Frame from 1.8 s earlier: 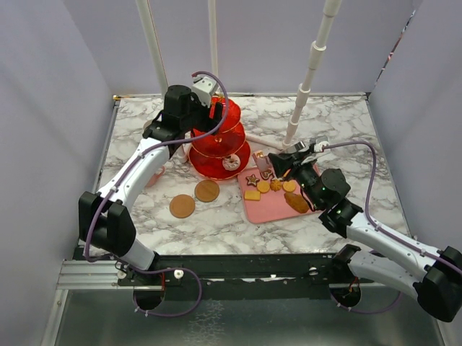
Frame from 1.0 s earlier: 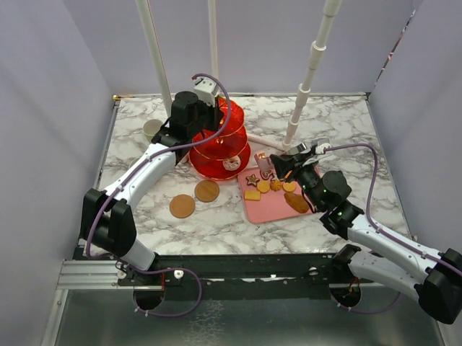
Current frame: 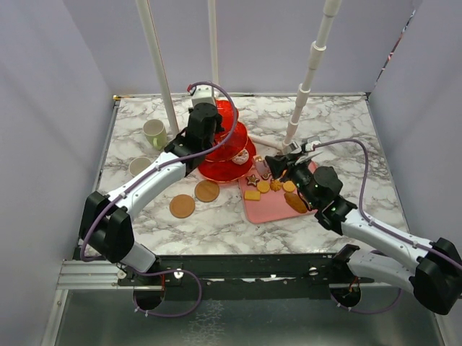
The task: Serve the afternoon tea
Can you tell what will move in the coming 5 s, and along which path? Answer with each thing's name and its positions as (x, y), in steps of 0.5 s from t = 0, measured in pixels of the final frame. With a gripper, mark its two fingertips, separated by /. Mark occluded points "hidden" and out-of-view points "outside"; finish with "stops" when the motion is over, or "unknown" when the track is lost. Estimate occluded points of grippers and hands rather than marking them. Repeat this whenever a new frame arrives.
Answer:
pink cake slice: (260, 164) (251, 165) (238, 167) (229, 168) (226, 169) (226, 169) (226, 169) (226, 169) (227, 168) (230, 166) (231, 166)
pink-tipped tongs: (279, 157) (269, 155) (256, 155) (245, 155) (239, 154) (240, 155) (255, 156) (272, 161) (277, 164) (279, 163) (287, 162)
robot's left gripper: (212, 113)/(214, 113) (204, 116)/(221, 114) (201, 115)/(229, 121) (196, 115)/(223, 126) (192, 116)/(220, 128) (191, 118)/(219, 131) (185, 107)/(212, 118) (205, 96)/(227, 110) (217, 97)/(223, 100) (219, 98)/(221, 98) (206, 91)/(233, 98)
robot's right gripper: (267, 156)/(276, 153) (258, 157)/(266, 153) (246, 159)/(254, 155) (234, 157)/(242, 153) (228, 159)/(236, 154) (225, 159)/(237, 152) (237, 156)/(249, 149) (254, 164)/(266, 157) (266, 163)/(278, 158) (267, 162)/(279, 158) (272, 159)/(285, 157)

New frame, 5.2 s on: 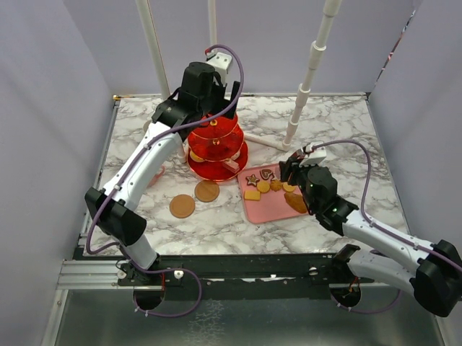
pink-tipped tongs: (292, 161) (299, 160) (296, 157) (294, 157) (294, 157) (291, 161) (276, 164) (260, 168) (240, 166) (236, 164) (249, 168)
orange fish-shaped cookie: hidden (287, 172) (287, 173) (287, 174) (287, 174) (284, 174) (267, 178) (249, 181) (228, 177) (218, 170) (217, 169)
robot's left gripper: (207, 95)/(234, 104) (186, 94)/(213, 106) (178, 103)/(204, 116) (176, 99)/(203, 112) (174, 95)/(201, 108) (173, 94)/(201, 107) (172, 93)/(200, 106) (171, 94)/(200, 106) (169, 94)/(197, 107) stops
robot's right gripper: (282, 161)/(295, 160) (291, 163)/(305, 164) (287, 158)/(301, 158) (287, 153)/(301, 153) (287, 156)/(300, 157) (287, 160)/(301, 161) (290, 157)/(300, 157) (247, 168)/(257, 164) (225, 164)/(233, 160) (217, 165)/(227, 160) (222, 166)/(235, 159)

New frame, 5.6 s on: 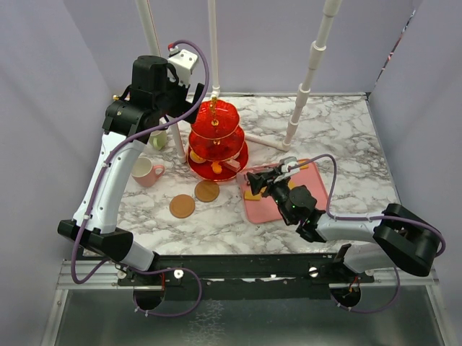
pink-tipped tongs: (264, 174) (267, 173) (264, 172) (259, 168) (263, 171) (265, 173) (264, 172) (264, 162) (256, 147) (247, 133) (247, 131)
robot's right gripper: (248, 172)/(263, 167) (252, 174)/(269, 168) (249, 172)/(265, 166) (245, 165)/(261, 159) (249, 173)/(264, 167) (253, 176)/(267, 171) (250, 173)/(261, 169) (253, 157)/(263, 152) (243, 130)/(254, 125) (236, 125)/(246, 121) (233, 128)/(248, 122)

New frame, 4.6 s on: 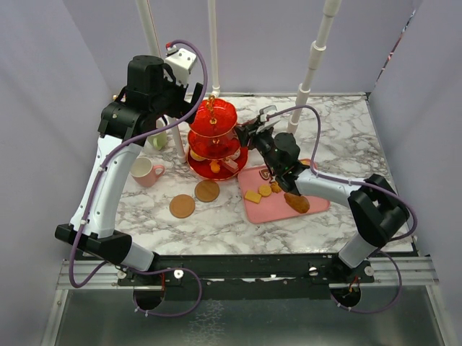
pink-tipped tongs: (245, 130) (247, 131) (260, 132) (273, 156) (276, 163) (276, 162) (276, 159) (267, 152) (252, 140) (249, 138) (249, 138)
brown heart cookie: (265, 174) (265, 174) (265, 174) (265, 174) (265, 173) (264, 171) (262, 168) (251, 160) (234, 149) (230, 147) (230, 147)
robot's left gripper: (167, 91)/(196, 105) (167, 91)/(196, 105) (168, 91)/(197, 106) (169, 92)/(198, 107) (169, 92)/(198, 107) (169, 92)/(198, 107) (169, 91)/(198, 106) (169, 91)/(198, 106) (174, 94)/(201, 109) (201, 100)/(216, 107) (217, 101)/(218, 101)
robot's right gripper: (235, 126)/(246, 122) (233, 129)/(248, 122) (247, 130)/(263, 123) (262, 158)/(279, 153) (264, 163)/(282, 159) (265, 163)/(279, 160) (265, 163)/(276, 160) (254, 137)/(265, 133) (237, 136)/(247, 132) stops

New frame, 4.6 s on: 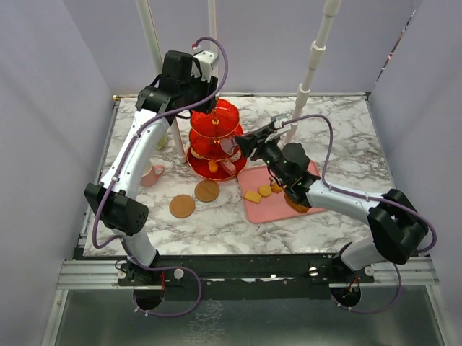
pink cake slice: (228, 167) (232, 164) (235, 161) (235, 161) (235, 161) (235, 161) (235, 161) (235, 160) (236, 157) stops
pink-tipped tongs: (249, 138) (249, 138) (247, 138) (249, 136) (265, 144) (286, 165) (293, 172) (288, 174) stops
yellow glazed donut: (199, 151) (199, 156) (200, 159) (200, 159) (200, 159) (200, 159) (200, 159) (201, 160) (202, 163) stops
orange fish-shaped cookie: (213, 167) (217, 167) (220, 167) (220, 167) (220, 167) (220, 167) (220, 167) (221, 166) (224, 166) stops
robot's left gripper: (206, 100)/(216, 104) (217, 101)/(217, 101) (214, 102)/(215, 102) (214, 102)/(215, 102) (200, 102)/(226, 107) (208, 112)/(224, 132) (217, 121)/(226, 131) (219, 119)/(220, 119) (220, 123)/(221, 123) (209, 117)/(231, 122) (199, 112)/(222, 121)
robot's right gripper: (236, 137)/(245, 133) (238, 136)/(247, 134) (235, 136)/(246, 133) (234, 134)/(248, 130) (253, 141)/(268, 137) (276, 162)/(290, 160) (284, 170)/(299, 169) (279, 173)/(295, 172) (277, 170)/(292, 169) (275, 172)/(290, 171) (276, 173)/(288, 172)

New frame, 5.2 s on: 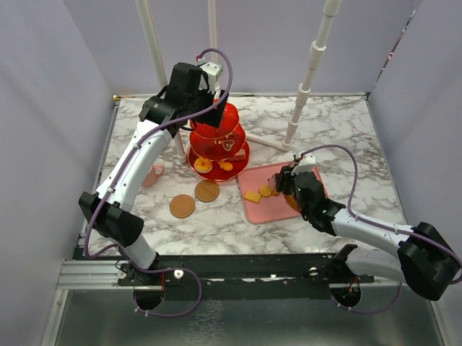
pink-tipped tongs: (285, 174) (276, 152) (254, 141) (243, 141) (242, 141) (244, 143) (260, 153) (276, 163) (284, 170) (286, 171) (287, 172)
orange flower cookie: (276, 190) (262, 166) (238, 154) (225, 153) (218, 151) (214, 149) stops
robot's left gripper: (199, 109)/(222, 118) (198, 107)/(221, 116) (198, 106)/(221, 115) (197, 106)/(221, 115) (198, 107)/(221, 115) (197, 106)/(215, 114) (208, 113)/(216, 115) (217, 114)/(223, 116) (203, 120)/(223, 130) (212, 121)/(224, 131) (220, 122)/(220, 122)
robot's right gripper: (277, 174)/(288, 172) (270, 151)/(280, 149) (236, 137)/(245, 133) (226, 138)/(234, 133) (224, 144)/(235, 138) (229, 142)/(242, 135) (255, 156)/(268, 150) (269, 163)/(283, 159) (272, 168)/(287, 165) (274, 169)/(289, 167) (278, 170)/(293, 168)

